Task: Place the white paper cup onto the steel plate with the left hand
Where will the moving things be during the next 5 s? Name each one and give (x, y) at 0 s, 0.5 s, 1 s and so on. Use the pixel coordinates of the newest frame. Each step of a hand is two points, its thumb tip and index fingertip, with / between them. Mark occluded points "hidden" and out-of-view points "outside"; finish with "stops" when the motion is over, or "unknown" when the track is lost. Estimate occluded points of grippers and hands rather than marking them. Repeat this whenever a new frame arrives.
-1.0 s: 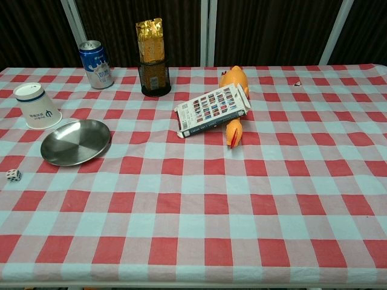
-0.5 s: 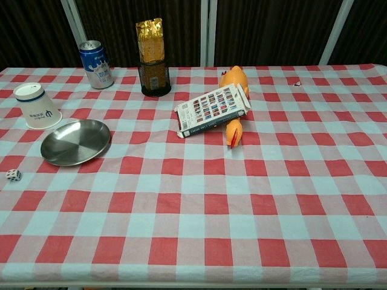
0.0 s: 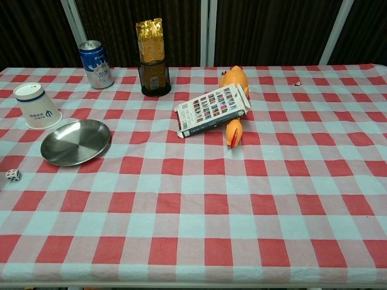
white die with dark pips: (14, 175) (14, 175) (14, 175) (21, 167) (68, 136) (73, 147) (73, 146) (73, 146) (73, 146) (73, 146) hidden
white paper cup: (38, 107) (38, 107) (38, 107) (38, 107) (38, 107) (38, 107) (38, 107) (42, 107) (42, 107) (58, 104) (74, 127)
black and silver robot hand: outside (15, 183)/(26, 158) (12, 181)/(18, 165) (21, 172)/(22, 160) (67, 141)/(69, 129) (59, 136)/(67, 112) (9, 105)/(8, 85) (37, 105)/(34, 84) (44, 102)/(44, 88) (58, 101)/(63, 84) (74, 127)/(84, 109)

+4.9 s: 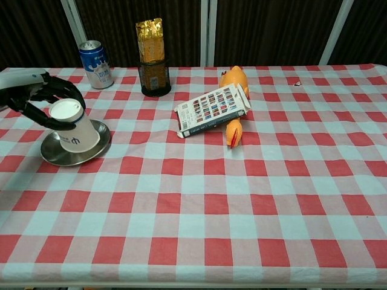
white paper cup: (74, 126) (73, 132) (72, 133) (59, 121) (70, 126) (76, 129) (63, 120) (63, 123) (67, 125) (68, 123) (63, 113)
round steel plate: (76, 143) (73, 141) (72, 140) (73, 138) (73, 138) (73, 138) (69, 135) stops
black and silver robot hand: (74, 126)/(84, 108) (74, 130)/(82, 114) (76, 133)/(85, 117) (64, 119)/(71, 104) (73, 124)/(80, 108) (78, 128)/(85, 111) (66, 117)/(70, 101) (74, 124)/(79, 108) (74, 123)/(79, 109) (75, 121)/(80, 107) (71, 110)/(74, 97)

